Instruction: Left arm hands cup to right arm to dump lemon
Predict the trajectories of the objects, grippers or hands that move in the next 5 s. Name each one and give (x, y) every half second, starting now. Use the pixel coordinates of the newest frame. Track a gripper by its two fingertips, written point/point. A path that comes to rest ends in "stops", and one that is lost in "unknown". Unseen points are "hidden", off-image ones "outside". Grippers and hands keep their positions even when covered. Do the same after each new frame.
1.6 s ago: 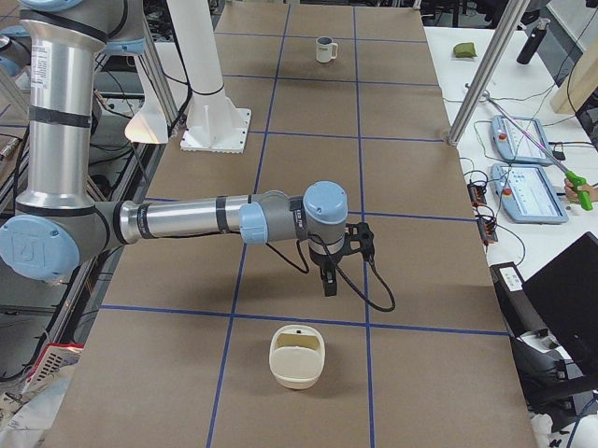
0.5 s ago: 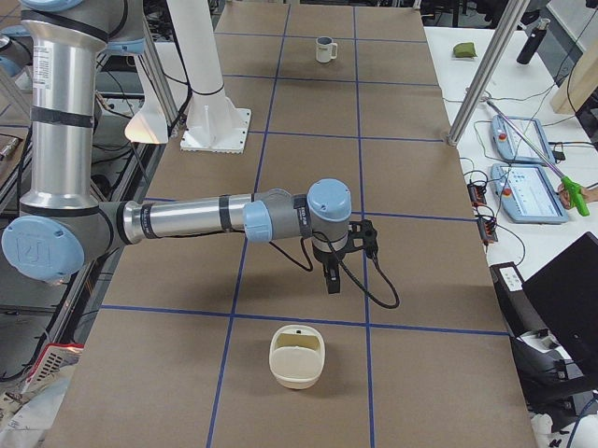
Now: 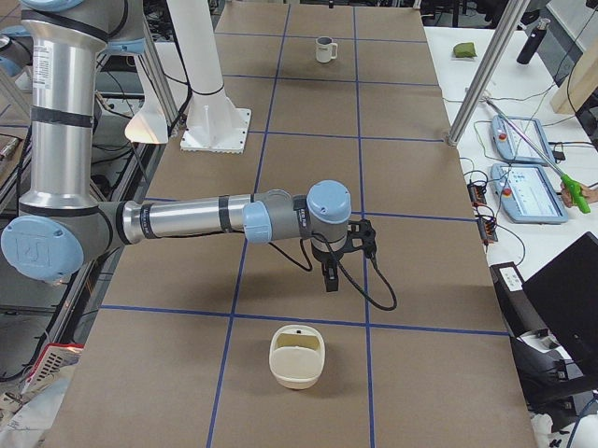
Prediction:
white mug: (325, 49) (325, 49) (326, 50) (327, 50) (328, 51) (333, 55) (343, 66) (354, 77) (357, 83) (360, 88) (351, 94)
robot's left gripper: (330, 6)/(330, 12) (324, 22)/(323, 29) (323, 33)/(321, 40) (328, 38)/(326, 46) (327, 44)/(326, 48) (331, 47)/(331, 47) (343, 56)/(344, 56) (350, 71)/(350, 71) (356, 80)/(356, 81) (356, 81)/(356, 81) (346, 89)/(347, 90)
robot's right gripper: (325, 255)/(330, 286) (324, 255)/(328, 286) (322, 252)/(327, 283) (322, 252)/(326, 283) (322, 251)/(327, 282) (326, 233)/(333, 262) (340, 191)/(348, 218) (358, 144)/(370, 167) (346, 120)/(358, 138) (321, 106)/(332, 121) (318, 101)/(326, 115)

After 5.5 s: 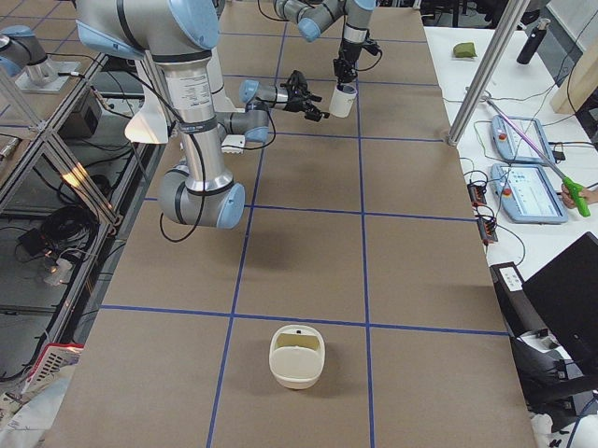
white mug: (343, 101) (339, 102) (335, 104) (332, 105) (329, 106) (329, 107) (328, 107) (329, 110) (338, 131) (346, 151) (350, 189)
robot's left gripper: (338, 93)/(339, 94) (333, 96)/(333, 96) (329, 98)/(330, 99) (326, 99)/(327, 99) (323, 100)/(323, 101) (323, 100)/(323, 101) (322, 101)/(322, 101) (321, 96)/(326, 102) (331, 72)/(342, 81) (336, 67)/(347, 75) (338, 67)/(350, 74)
robot's right gripper: (322, 102)/(329, 116) (323, 103)/(330, 118) (324, 105)/(331, 119) (325, 107)/(332, 121) (325, 108)/(332, 122) (325, 109)/(332, 123) (326, 111)/(332, 123) (326, 111)/(332, 123) (334, 112)/(340, 125) (347, 141)/(352, 158) (350, 180)/(352, 203)

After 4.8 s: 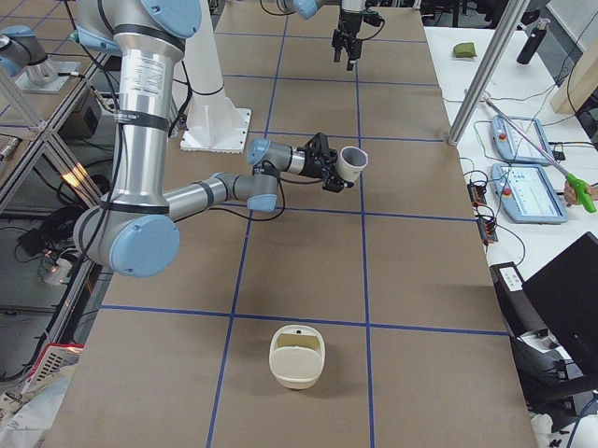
white mug: (351, 163) (348, 226) (340, 256) (331, 283) (324, 299) (319, 302) (313, 305) (308, 310) (304, 316) (304, 318) (317, 305)
robot's right gripper: (349, 165)/(353, 185) (348, 216)/(348, 242) (339, 264)/(335, 292) (333, 279)/(325, 306) (328, 277)/(317, 299) (326, 281)/(313, 295) (326, 289)/(311, 294) (327, 299)/(312, 294) (320, 313)/(308, 300) (319, 317)/(308, 300) (324, 313)/(313, 295)

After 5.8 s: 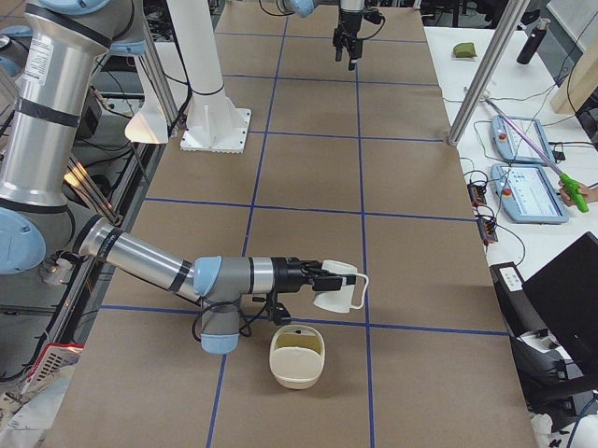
white mug: (337, 287) (353, 257) (369, 228) (385, 198) (370, 162) (355, 126) (347, 107) (346, 103) stops
robot's left gripper: (339, 66)/(351, 74) (340, 65)/(352, 73) (345, 64)/(358, 72) (349, 65)/(361, 74) (352, 68)/(363, 78) (344, 74)/(355, 85) (336, 80)/(345, 92) (332, 85)/(339, 96) (332, 87)/(339, 96) stops
robot's right gripper: (357, 278)/(342, 269) (378, 242)/(361, 253) (391, 215)/(379, 238) (384, 187)/(380, 211) (366, 147)/(364, 165) (353, 121)/(352, 135) (349, 111)/(348, 123) (349, 106)/(348, 118) stops

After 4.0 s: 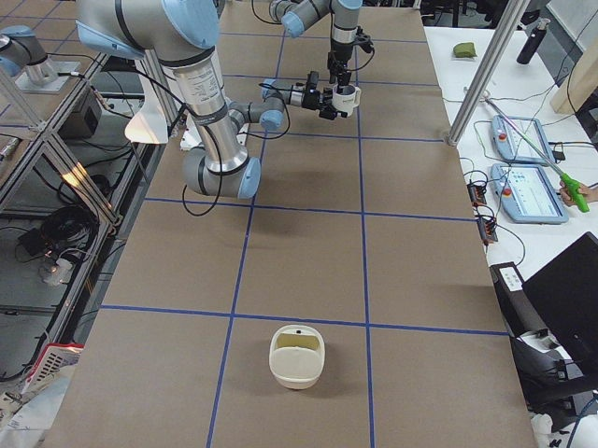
white mug: (345, 100) (345, 99) (346, 99) (347, 97) (348, 93) (349, 89) (341, 74) (333, 60) (330, 49) (329, 35) (325, 28)
robot's left gripper: (332, 87)/(339, 96) (333, 89)/(338, 96) (334, 90)/(337, 94) (335, 91)/(336, 92) (336, 87)/(336, 88) (342, 78)/(343, 79) (337, 64)/(338, 64) (328, 49)/(328, 50) (328, 36)/(328, 37) (328, 25)/(328, 25) (324, 19)/(323, 19)
robot's right gripper: (349, 103)/(348, 116) (350, 103)/(348, 116) (350, 102)/(349, 116) (350, 103)/(348, 116) (345, 112)/(343, 127) (337, 125)/(336, 139) (338, 135)/(340, 150) (350, 157)/(354, 172) (365, 180)/(371, 197) (373, 208)/(380, 230) (363, 234)/(369, 260)

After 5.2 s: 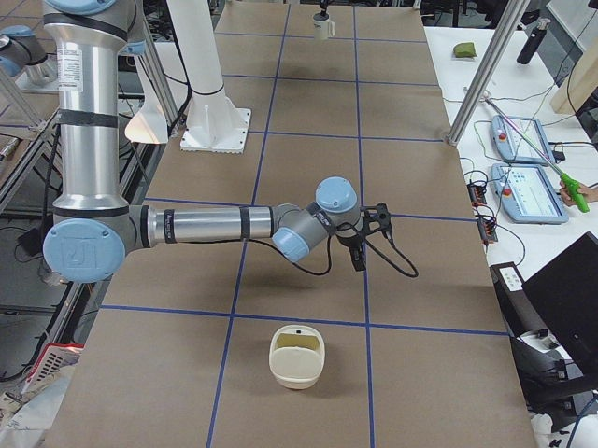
white mug: (322, 26) (326, 32) (329, 39) (325, 47) stops
robot's left gripper: (322, 19)/(322, 19) (324, 26)/(324, 26) (327, 31)/(327, 32) (324, 39)/(324, 40) (323, 42)/(322, 43) (327, 34)/(326, 38) (339, 10)/(335, 17) outside/(338, 5) stops
robot's right gripper: (355, 239)/(360, 267) (331, 259)/(337, 289) (322, 263)/(328, 292) (322, 263)/(326, 293) (325, 262)/(328, 292) (323, 258)/(328, 287) (322, 264)/(330, 294) (323, 271)/(331, 303) (324, 264)/(332, 296) (324, 258)/(332, 290) (326, 254)/(335, 286)

